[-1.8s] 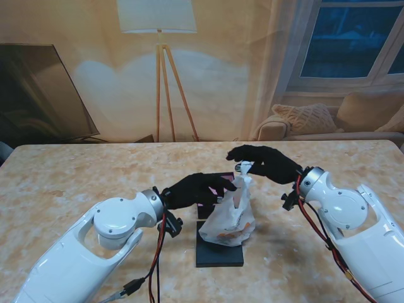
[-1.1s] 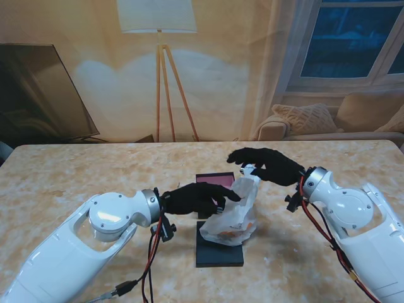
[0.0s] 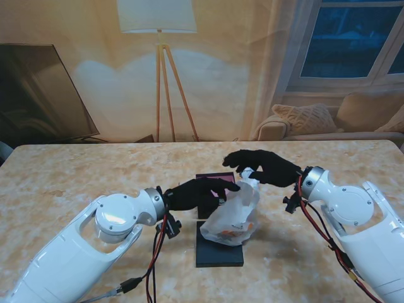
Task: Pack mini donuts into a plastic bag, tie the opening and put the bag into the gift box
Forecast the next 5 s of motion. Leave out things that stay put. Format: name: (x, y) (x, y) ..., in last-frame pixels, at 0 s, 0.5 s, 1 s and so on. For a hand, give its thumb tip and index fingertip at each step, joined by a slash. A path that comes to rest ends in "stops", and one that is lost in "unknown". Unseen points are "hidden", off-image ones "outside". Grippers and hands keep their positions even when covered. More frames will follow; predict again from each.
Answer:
left hand: (223, 202)/(239, 189) (227, 202)/(239, 190) (228, 205)/(239, 190) (230, 206)/(239, 192) (231, 206)/(237, 192) (229, 203)/(236, 188) (224, 200)/(233, 190) (221, 203)/(231, 197) (220, 208)/(235, 201) (219, 210)/(237, 197) (220, 210)/(237, 201)
right hand: (241, 174)/(223, 164) (237, 172)/(221, 161) (235, 171)/(219, 159) (235, 170)/(218, 158) (234, 168)/(219, 154) (235, 171)/(220, 156) (237, 167)/(223, 152) (238, 166)/(224, 151) (239, 167)/(224, 151) (239, 171)/(223, 154) (239, 174)/(222, 157)

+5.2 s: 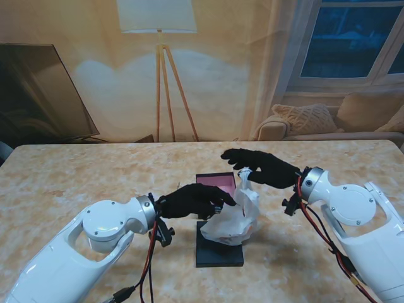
white plastic bag with orange logo: (233, 217) (233, 216) (233, 216) (233, 215) (233, 214) (234, 213) (235, 213) (238, 212) stops
left hand: (220, 210)/(235, 205) (226, 218)/(247, 202) (231, 214)/(250, 199) (231, 206)/(245, 186) (230, 200)/(241, 179) (229, 199)/(239, 180) (227, 198)/(237, 181) (226, 196)/(237, 181) (225, 194)/(238, 181) (223, 191)/(234, 173) (222, 189)/(234, 170)

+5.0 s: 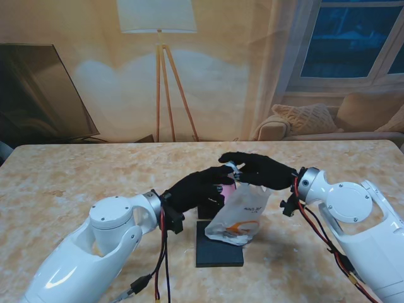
left hand: (222, 189)/(234, 170) (222, 189)/(241, 180) (219, 194)/(231, 189) (218, 193)/(226, 182) (224, 195)/(230, 177) (227, 196)/(234, 181) (231, 198)/(230, 186) (231, 193)/(228, 183) (232, 190)/(228, 181) (233, 188)/(229, 180) (234, 187)/(230, 180)
right hand: (234, 176)/(219, 160) (236, 173)/(220, 158) (235, 170)/(218, 156) (232, 169)/(216, 155) (232, 167)/(216, 152) (232, 165)/(216, 150) (232, 164)/(217, 149) (232, 167)/(220, 150) (240, 161)/(234, 144) (241, 166)/(234, 150) (240, 173)/(232, 159)

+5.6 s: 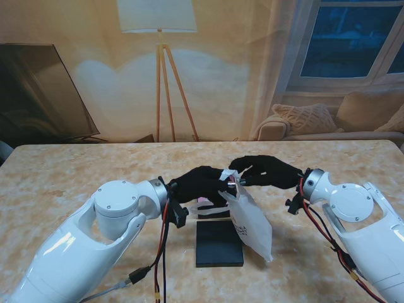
white plastic bag with orange logo: (247, 218) (247, 217) (248, 217) (247, 210) (249, 213) (247, 210) (242, 209) (242, 209) (241, 208) (241, 207) (240, 205)
left hand: (235, 185)/(231, 179) (235, 185)/(232, 180) (235, 186)/(232, 181) (235, 187)/(232, 181) (237, 189)/(232, 182) (237, 189)/(233, 183) (231, 194)/(234, 183) (219, 182)/(226, 171) (207, 174)/(212, 162) (201, 184)/(204, 169) (194, 194)/(196, 175)
right hand: (240, 182)/(230, 169) (237, 182)/(235, 170) (234, 182)/(226, 171) (232, 173)/(230, 166) (231, 181)/(222, 171) (232, 172)/(227, 165) (232, 172)/(229, 165) (232, 173)/(234, 164) (235, 171)/(238, 163) (237, 171)/(240, 162) (239, 170)/(242, 161)

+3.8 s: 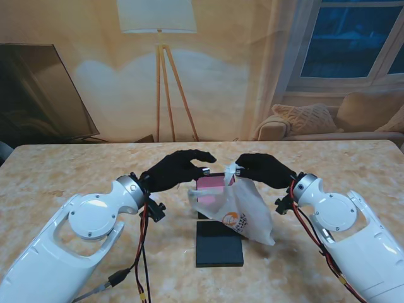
white plastic bag with orange logo: (242, 209) (241, 207) (240, 206) (239, 204) (241, 204) (247, 207) (254, 213) stops
left hand: (209, 170)/(215, 160) (203, 181)/(207, 167) (196, 191)/(199, 173) (191, 200)/(191, 179) (203, 204)/(201, 188) (216, 205)/(213, 196) (228, 205)/(227, 196) (235, 204)/(236, 196) (229, 206)/(241, 198) (223, 204)/(244, 196) (222, 201)/(243, 192)
right hand: (235, 172)/(237, 163) (237, 171)/(239, 162) (239, 170)/(241, 161) (241, 169)/(244, 160) (242, 169)/(245, 160) (248, 168)/(251, 159) (254, 175)/(253, 166) (252, 176)/(251, 172) (246, 167)/(250, 170) (244, 164)/(248, 169) (242, 162)/(247, 168)

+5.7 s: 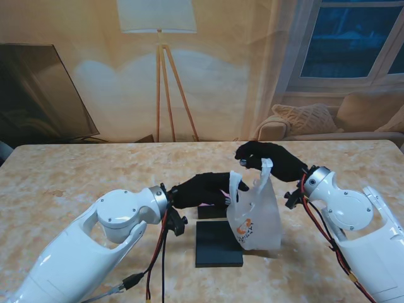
left hand: (229, 201)/(248, 189) (230, 199)/(246, 186) (234, 197)/(248, 183) (239, 200)/(253, 184) (240, 200)/(253, 184) (239, 198)/(252, 182) (241, 201)/(255, 185) (243, 203)/(258, 188) (248, 204)/(262, 192) (250, 205)/(264, 192) (251, 203)/(263, 189)
right hand: (241, 162)/(236, 157) (239, 162)/(231, 155) (238, 157)/(226, 152) (238, 155)/(227, 150) (238, 156)/(227, 151) (238, 159)/(225, 154) (242, 160)/(228, 155) (246, 161)/(231, 157) (251, 164)/(236, 158) (254, 165)/(239, 158) (254, 163)/(239, 154)

